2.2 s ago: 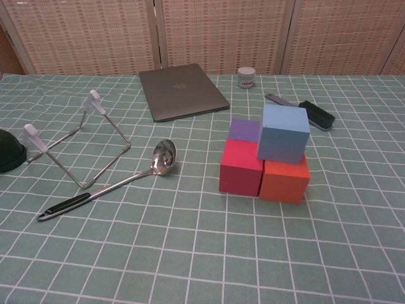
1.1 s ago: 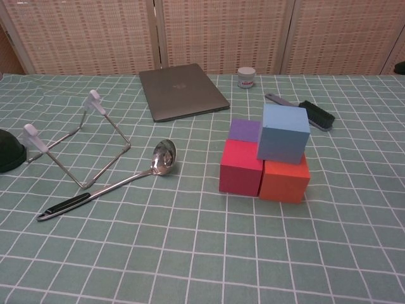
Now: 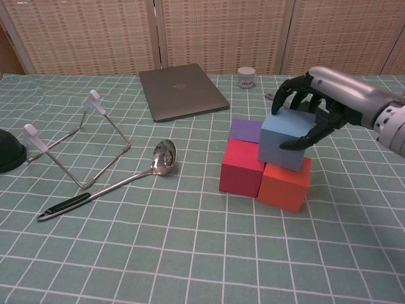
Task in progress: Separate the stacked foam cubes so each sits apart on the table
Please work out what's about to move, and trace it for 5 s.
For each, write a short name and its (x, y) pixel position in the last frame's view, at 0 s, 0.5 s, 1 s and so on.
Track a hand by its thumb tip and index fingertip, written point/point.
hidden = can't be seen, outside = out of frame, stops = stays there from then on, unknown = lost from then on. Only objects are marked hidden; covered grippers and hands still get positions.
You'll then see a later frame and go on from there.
blue foam cube: (286, 138) (333, 118) (403, 164) (381, 172) (371, 172) stops
orange foam cube: (285, 181) (287, 180) (287, 180) (287, 180) (287, 180) (287, 180) (287, 180) (287, 180) (289, 180) (291, 193) (292, 217)
five-fingered robot hand: (280, 146)/(273, 113) (327, 128)/(325, 95) (404, 179)/(399, 146) (404, 196)/(372, 119) (387, 181)/(351, 90) (341, 203)/(301, 124) (316, 208)/(282, 148) (308, 204)/(283, 160) (304, 194)/(299, 172) (306, 191)/(313, 183) (308, 196)/(313, 191)

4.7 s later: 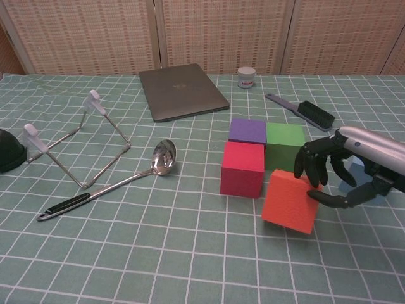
orange foam cube: (292, 201) (292, 227) stops
red foam cube: (243, 169) (243, 169) (243, 169) (243, 169) (243, 169) (243, 169) (240, 163) (202, 181) (194, 179) (180, 187) (177, 189)
five-fingered robot hand: (308, 193)/(315, 186) (309, 198)/(312, 194) (279, 172)/(250, 113) (258, 174)/(218, 108) (271, 188)/(220, 134) (266, 190)/(215, 148) (257, 180)/(220, 144) (221, 202)/(182, 158) (215, 202)/(171, 151) (232, 166)/(201, 104) (235, 157)/(213, 104)

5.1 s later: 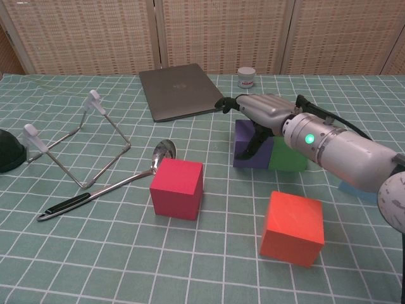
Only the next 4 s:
purple foam cube: (252, 144) (249, 142) (249, 142) (250, 142) (250, 135) (230, 133) (218, 149) (211, 148) (211, 148)
five-fingered robot hand: (235, 157)/(215, 106) (232, 151)/(220, 119) (217, 147)/(206, 119) (239, 151)/(221, 98) (240, 144)/(235, 117) (220, 142)/(213, 112) (218, 154)/(203, 112) (274, 137)/(256, 69) (404, 133)/(399, 63)

